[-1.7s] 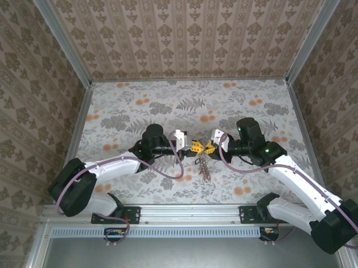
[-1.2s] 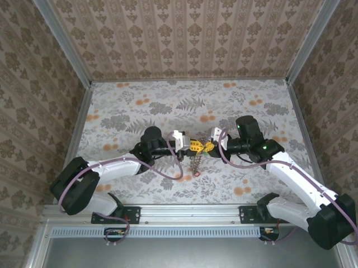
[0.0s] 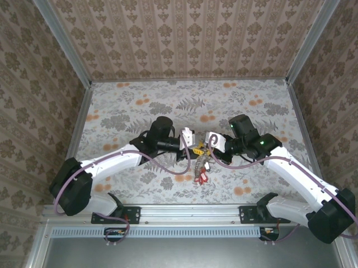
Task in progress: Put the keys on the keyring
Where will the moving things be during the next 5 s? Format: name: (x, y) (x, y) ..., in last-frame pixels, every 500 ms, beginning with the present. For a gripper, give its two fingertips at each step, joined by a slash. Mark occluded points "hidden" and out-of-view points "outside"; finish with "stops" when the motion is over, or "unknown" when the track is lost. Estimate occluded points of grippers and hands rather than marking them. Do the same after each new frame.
robot's left gripper: (203, 148)/(203, 153) (205, 152)/(205, 152) (206, 153)/(206, 153) (206, 151)/(206, 151) (206, 149)/(206, 151) (208, 149)/(208, 153) (208, 154)/(208, 155) (205, 151)/(205, 151) (205, 145)/(205, 145) stops

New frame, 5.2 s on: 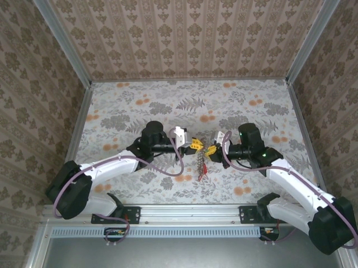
metal keyring disc with tagged keys: (201, 156) (201, 157) (204, 156) (207, 155) (210, 151) (209, 134) (200, 127) (188, 122) (177, 128) (167, 150) (176, 153)
robot's left gripper: (202, 147)/(202, 147) (201, 148)/(201, 148) (201, 147)/(201, 152) (197, 149)/(197, 155) (168, 129)/(174, 136) (135, 129)/(151, 134) (128, 131)/(147, 133) (126, 133)/(145, 135) (105, 129)/(125, 126) (99, 141)/(116, 132) (105, 146)/(122, 138)
robot's right gripper: (205, 154)/(205, 153) (205, 150)/(205, 150) (208, 150)/(208, 150) (207, 146)/(207, 145) (216, 136)/(216, 136) (216, 118)/(216, 118) (207, 105)/(206, 105) (200, 97)/(200, 97) (169, 114)/(168, 113) (171, 137)/(171, 136) (203, 148)/(203, 147)

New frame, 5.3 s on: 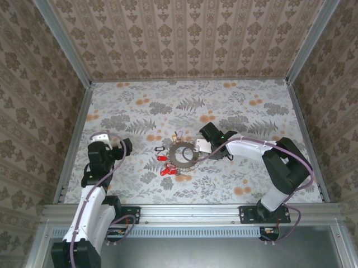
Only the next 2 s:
robot's left gripper: (107, 145)/(126, 140) (106, 129)/(129, 129) (118, 140)/(137, 145) (108, 130)/(128, 130) (109, 127)/(128, 128)
robot's right gripper: (214, 152)/(215, 146) (223, 127)/(241, 110) (236, 135)/(258, 129) (236, 130)/(255, 127) (238, 124)/(257, 123)

